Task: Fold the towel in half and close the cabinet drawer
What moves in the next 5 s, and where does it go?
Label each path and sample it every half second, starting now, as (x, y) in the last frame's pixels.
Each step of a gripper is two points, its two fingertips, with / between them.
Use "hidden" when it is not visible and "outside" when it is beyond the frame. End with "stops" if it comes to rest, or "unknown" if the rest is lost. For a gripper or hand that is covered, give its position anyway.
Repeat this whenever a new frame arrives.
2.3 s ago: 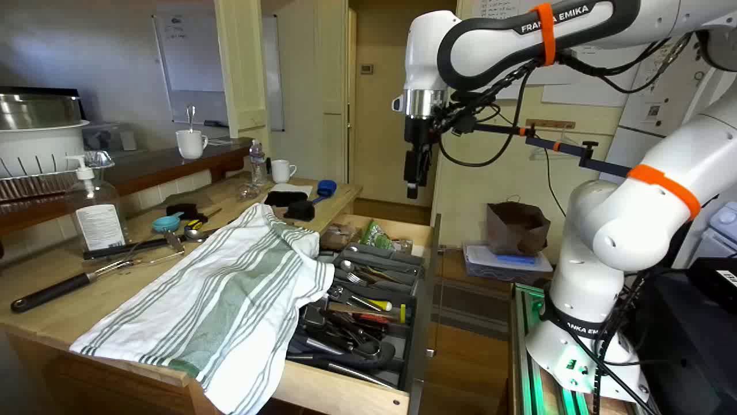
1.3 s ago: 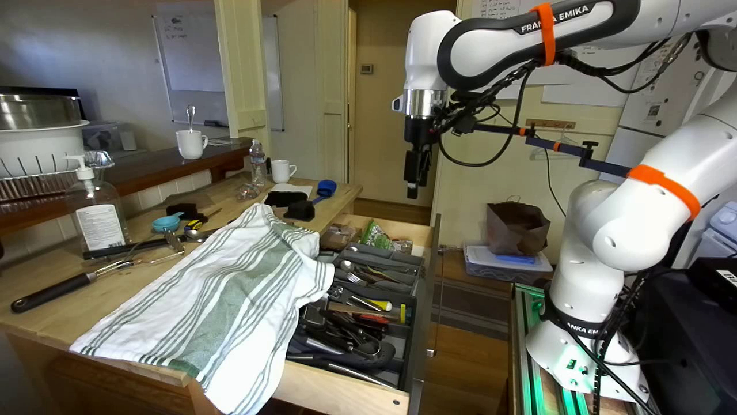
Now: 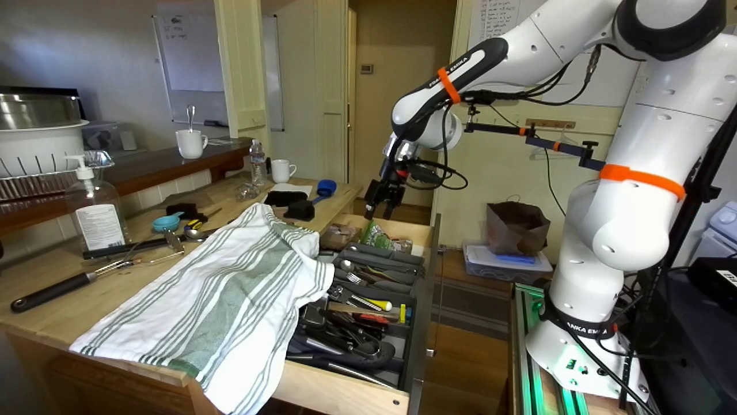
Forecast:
gripper: (385, 220)/(369, 220) (382, 226)/(365, 226) (371, 234)/(352, 230) (364, 251)/(346, 243) (360, 256)/(341, 248) (354, 263)/(335, 251) (334, 273)/(318, 258) (318, 272)/(313, 267) (316, 260)/(316, 259) (317, 219)/(316, 219) (311, 193)/(310, 193)

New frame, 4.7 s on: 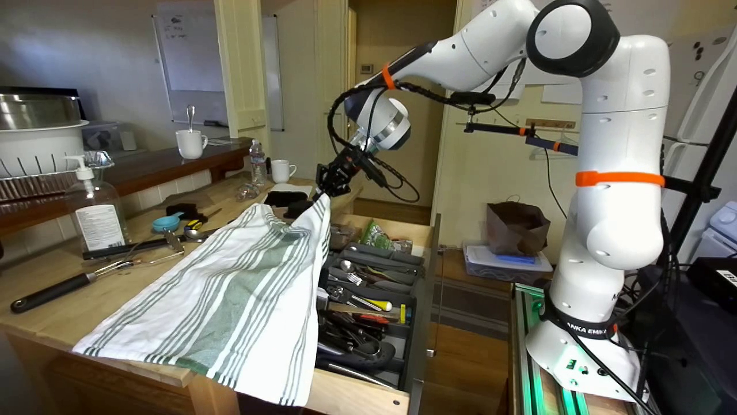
gripper: (315, 202)/(314, 202) (312, 195)/(311, 194) (298, 184)/(297, 183) (260, 182)/(259, 181) (257, 183)/(256, 183) (250, 199)/(249, 199) (254, 201)/(240, 194) (267, 177)/(239, 159) (274, 186)/(245, 166) (304, 226)/(274, 213) (306, 224)/(276, 211)

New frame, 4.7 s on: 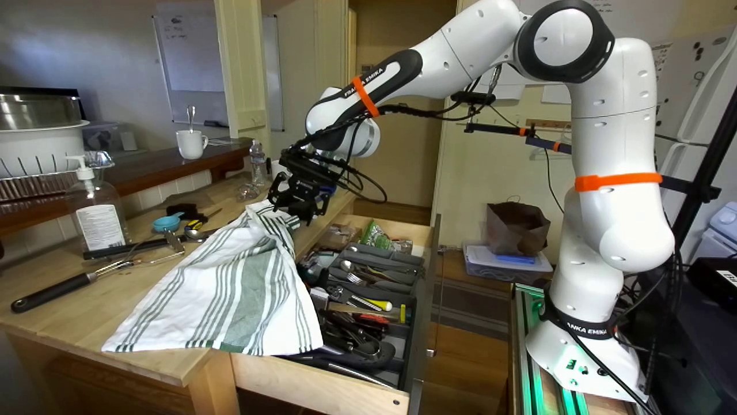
gripper: (307, 225)/(276, 212) (305, 231)/(273, 219) (321, 271)/(285, 267) (344, 288)/(311, 290) (343, 287)/(311, 289) (342, 287)/(309, 290) (340, 303)/(305, 310) (343, 310)/(311, 319) (339, 312)/(306, 322) (332, 313)/(301, 321) (321, 315)/(303, 321)

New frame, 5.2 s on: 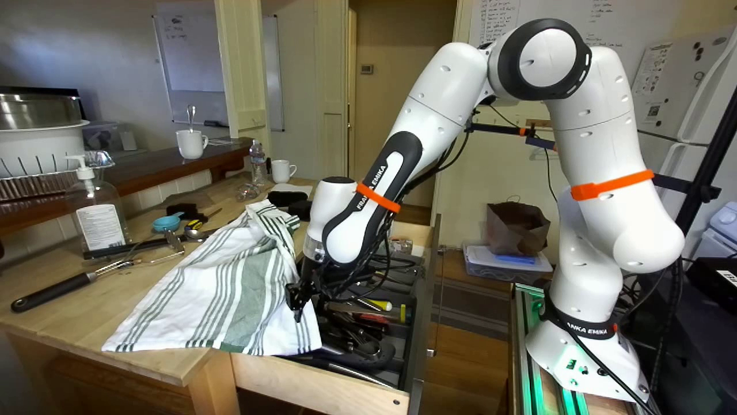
white towel with green stripes: (228, 292) (227, 292) (226, 291) (219, 285) (212, 282) (206, 274) stops
gripper: (317, 314)/(298, 321) (312, 317)/(298, 322) (300, 318)/(299, 319) (285, 272)/(284, 272) (268, 243)/(267, 243) (243, 230)/(242, 230) (183, 232)/(182, 231) (164, 267)/(155, 266) (200, 227)/(169, 225) (248, 216)/(208, 214) (325, 235)/(295, 247)

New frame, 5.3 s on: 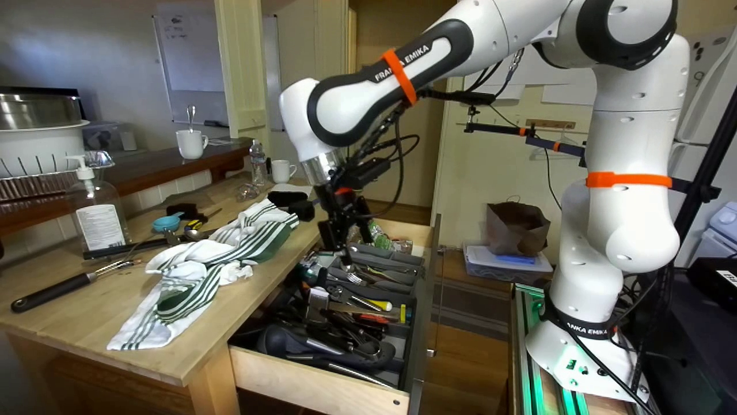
gripper: (367, 242)/(348, 262) (420, 257)/(414, 282) (422, 258)/(418, 283) (464, 283)/(468, 302) (463, 285)/(463, 286) (463, 285)/(463, 285) (469, 287)/(469, 287) (446, 290)/(446, 290) (439, 295)/(439, 295) (434, 287)/(434, 287) (421, 283)/(421, 283)

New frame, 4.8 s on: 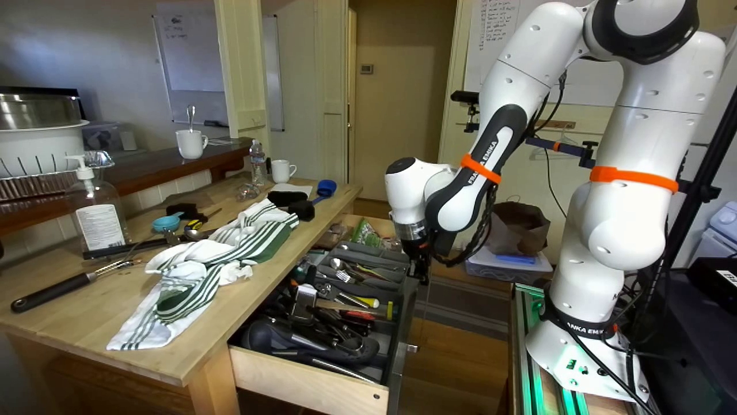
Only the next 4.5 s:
wooden utensil drawer with dark front: (339, 310) (335, 310) (331, 309) (319, 309) (305, 308) (294, 306) (289, 304) (284, 300) stops
gripper: (425, 284)/(424, 284) (421, 283)/(421, 283) (416, 283)/(416, 283) (391, 273)/(391, 274) (363, 258)/(363, 258) (365, 271)/(364, 271) (349, 258)/(349, 258) (332, 252)/(332, 252) (323, 259)/(322, 260) (341, 276)/(332, 288)

